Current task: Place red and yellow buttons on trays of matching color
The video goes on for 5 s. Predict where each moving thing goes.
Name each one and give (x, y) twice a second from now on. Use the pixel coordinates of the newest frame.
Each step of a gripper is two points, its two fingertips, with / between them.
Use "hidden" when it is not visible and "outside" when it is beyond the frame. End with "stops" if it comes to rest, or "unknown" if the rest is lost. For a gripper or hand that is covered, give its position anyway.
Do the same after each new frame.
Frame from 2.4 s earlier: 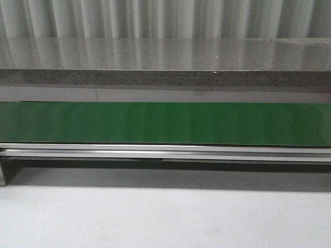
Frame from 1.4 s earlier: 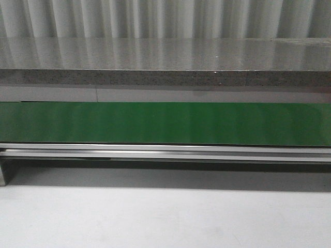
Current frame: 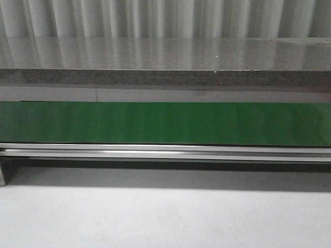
red mushroom push button: hidden hidden hidden hidden hidden hidden hidden hidden hidden (45, 103) (71, 104)

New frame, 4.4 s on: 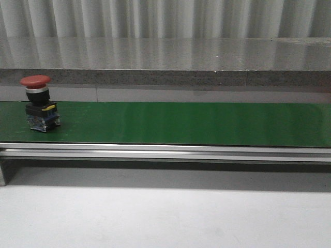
red mushroom push button: (40, 103) (66, 104) (91, 104) (115, 104) (139, 104) (163, 105) (187, 105) (213, 105) (239, 105) (266, 105) (294, 106)
yellow mushroom push button: hidden hidden hidden hidden hidden hidden hidden hidden hidden (41, 103) (65, 103)
robot's left gripper: outside outside outside outside outside outside outside outside/(5, 39) outside outside outside

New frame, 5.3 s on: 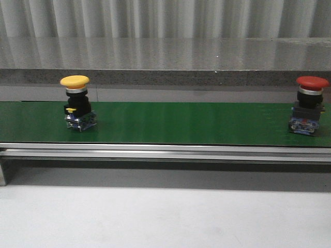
yellow mushroom push button: (79, 103) (104, 103) (128, 104) (154, 104) (183, 104) (212, 104) (240, 105) (268, 105) (297, 105) (319, 103) (326, 100)
robot's right gripper: outside (326, 80)/outside outside outside outside outside outside outside outside (307, 101)/outside outside

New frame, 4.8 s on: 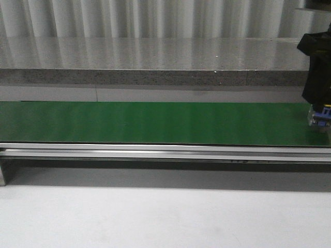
robot's right gripper: (313, 97)/outside outside outside outside outside outside outside outside outside stops

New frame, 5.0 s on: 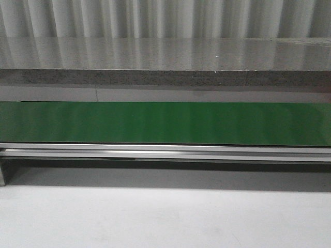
yellow mushroom push button: hidden hidden hidden hidden hidden hidden (0, 106) (4, 104) (23, 103) (48, 103) (75, 104)

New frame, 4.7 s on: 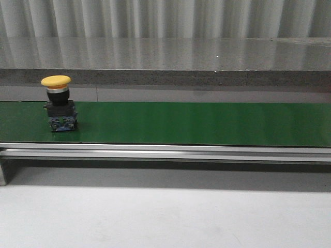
yellow mushroom push button: (59, 103) (85, 104) (111, 104) (138, 104) (166, 104) (193, 105) (220, 105) (249, 105) (272, 105) (278, 103) (330, 76)
red mushroom push button: hidden hidden hidden hidden (4, 102) (19, 100) (44, 100) (69, 101) (90, 101) (112, 101) (138, 101)
robot's left gripper: outside outside outside outside outside/(5, 50) outside outside outside stops
robot's right gripper: outside outside outside outside outside outside outside (315, 34)/outside (269, 65)/(305, 70) (271, 97)/(289, 98) outside

